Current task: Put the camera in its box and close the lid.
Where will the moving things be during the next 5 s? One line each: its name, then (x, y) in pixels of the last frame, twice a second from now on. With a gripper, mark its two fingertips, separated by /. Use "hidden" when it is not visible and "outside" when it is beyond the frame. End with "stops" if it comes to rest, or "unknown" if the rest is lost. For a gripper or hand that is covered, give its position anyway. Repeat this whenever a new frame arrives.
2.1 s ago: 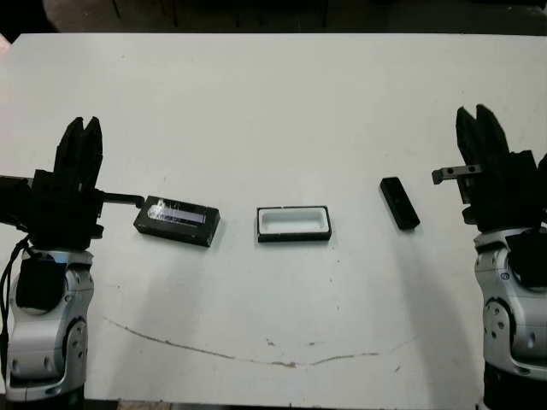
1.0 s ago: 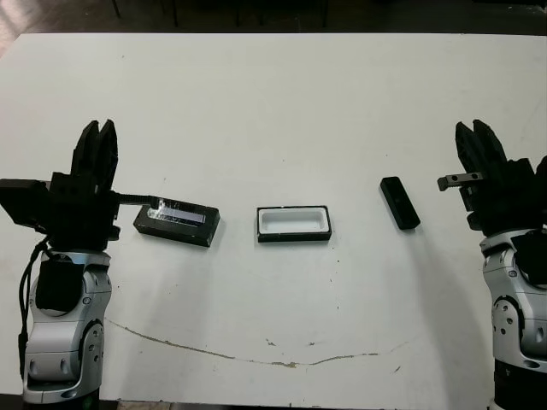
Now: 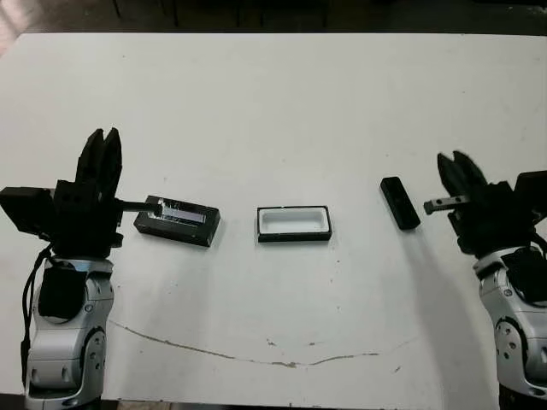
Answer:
slim black camera: (400, 203) (400, 203) (400, 203) (400, 203) (400, 203) (399, 203) (400, 189) (407, 157) (365, 151) (327, 178) (316, 197)
left gripper: (101, 128)/(115, 127) (103, 129)/(117, 128) (104, 132)/(118, 132) (104, 135)/(118, 135) (105, 136)/(119, 136) (107, 138)/(121, 137) stops
right gripper: (439, 153)/(455, 151) (408, 182)/(443, 179) (380, 195)/(446, 186) (374, 203)/(444, 192) (378, 208)/(431, 202) (389, 208)/(419, 204) (394, 197)/(419, 190) (404, 167)/(427, 161) (369, 165)/(385, 147) (337, 189)/(342, 164) (327, 207)/(326, 180)

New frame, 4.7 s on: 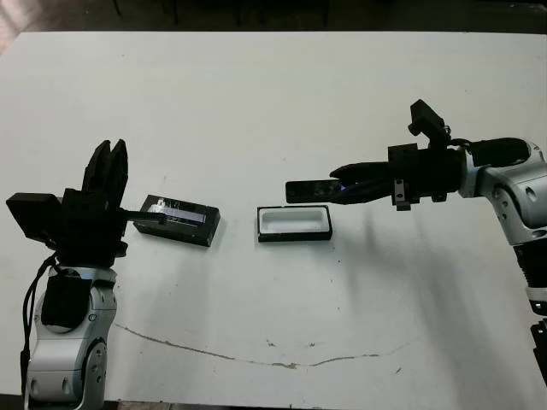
slim black camera: (319, 191) (315, 201) (310, 212) (306, 216) (302, 219) (295, 221) stops
left gripper: (108, 140)/(122, 139) (110, 141)/(124, 140) (112, 142)/(126, 141) (112, 143)/(127, 143) (113, 145)/(127, 144) (113, 148)/(127, 147) (113, 150)/(127, 149) (115, 149)/(128, 148) (107, 142)/(121, 141) (128, 110)/(139, 117) (162, 127)/(168, 138)
right gripper: (330, 201)/(330, 174) (325, 211)/(324, 184) (320, 221)/(318, 194) (315, 225)/(314, 198) (310, 228)/(309, 201) (304, 231)/(303, 205) (296, 228)/(297, 192) (304, 197)/(326, 133) (332, 159)/(372, 108) (358, 148)/(383, 128) (369, 150)/(381, 140)

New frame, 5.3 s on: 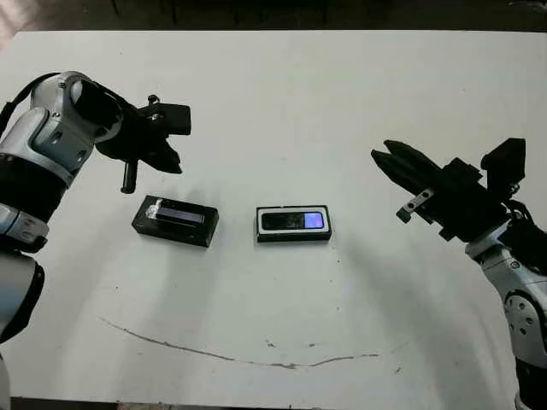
black box lid with label: (177, 221) (173, 229) (167, 249) (169, 259) (169, 260) (170, 260) (170, 261) (170, 261) (170, 261) (170, 261) (175, 262)
left gripper: (179, 162)/(181, 173) (165, 201)/(163, 213) (146, 225)/(143, 237) (149, 233)/(151, 251) (146, 225)/(159, 260) (143, 217)/(168, 268) (143, 218)/(177, 279) (146, 231)/(186, 295) (147, 245)/(191, 304) (144, 248)/(190, 300) (151, 257)/(189, 296)
right gripper: (371, 152)/(384, 142) (367, 156)/(379, 146) (367, 159)/(379, 148) (367, 161)/(379, 151) (367, 169)/(379, 159) (367, 176)/(379, 166) (368, 182)/(379, 172) (368, 184)/(379, 174) (368, 186)/(379, 175) stops

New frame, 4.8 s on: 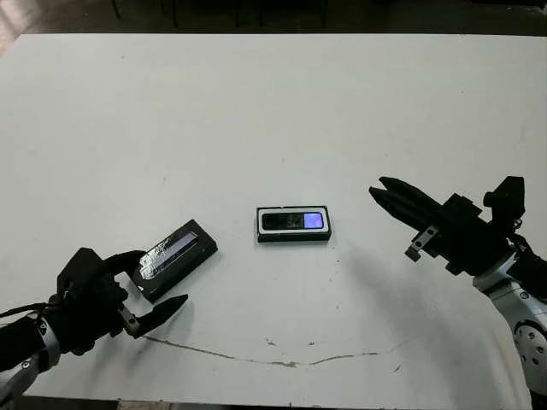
black box lid with label: (170, 261) (182, 263) (187, 231) (217, 156) (244, 157) (268, 179) (271, 191) (281, 208) (282, 210) (281, 213) (281, 218)
left gripper: (148, 253)/(188, 296) (156, 263)/(191, 298) (160, 235)/(196, 264) (188, 158)/(222, 194) (217, 150)/(240, 191) (244, 162)/(256, 206) (248, 175)/(256, 218) (258, 191)/(264, 233) (259, 193)/(264, 235) (258, 197)/(262, 240) (259, 204)/(261, 247)
right gripper: (369, 189)/(379, 179) (371, 189)/(382, 179) (371, 190)/(381, 179) (385, 175)/(396, 165) (391, 165)/(403, 156) (396, 158)/(407, 149) (393, 158)/(404, 149) (392, 160)/(403, 150) stops

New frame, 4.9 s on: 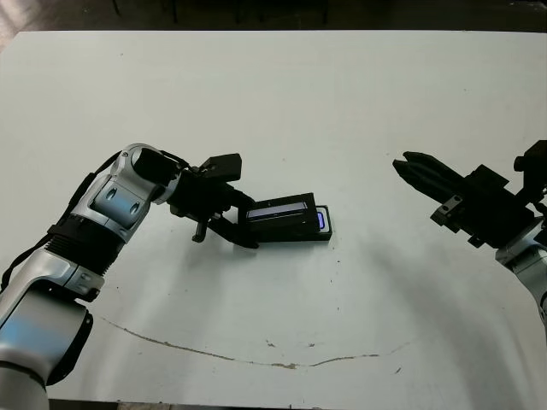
black box lid with label: (279, 218) (290, 218) (298, 218) (300, 221) (297, 223) stops
left gripper: (256, 204)/(258, 247) (267, 203)/(270, 246) (275, 203)/(277, 245) (277, 205)/(279, 247) (281, 204)/(275, 250) (275, 196)/(263, 256) (219, 175)/(215, 245) (214, 119)/(244, 164) (264, 160)/(287, 178) (302, 204)/(314, 207) (280, 185)/(293, 189)
right gripper: (393, 161)/(403, 153) (393, 163)/(403, 154) (393, 164)/(403, 155) (393, 167)/(403, 158) (392, 167)/(403, 159) (391, 168)/(401, 159) (387, 168)/(397, 160) (382, 165)/(392, 156) (383, 160)/(393, 152) stops

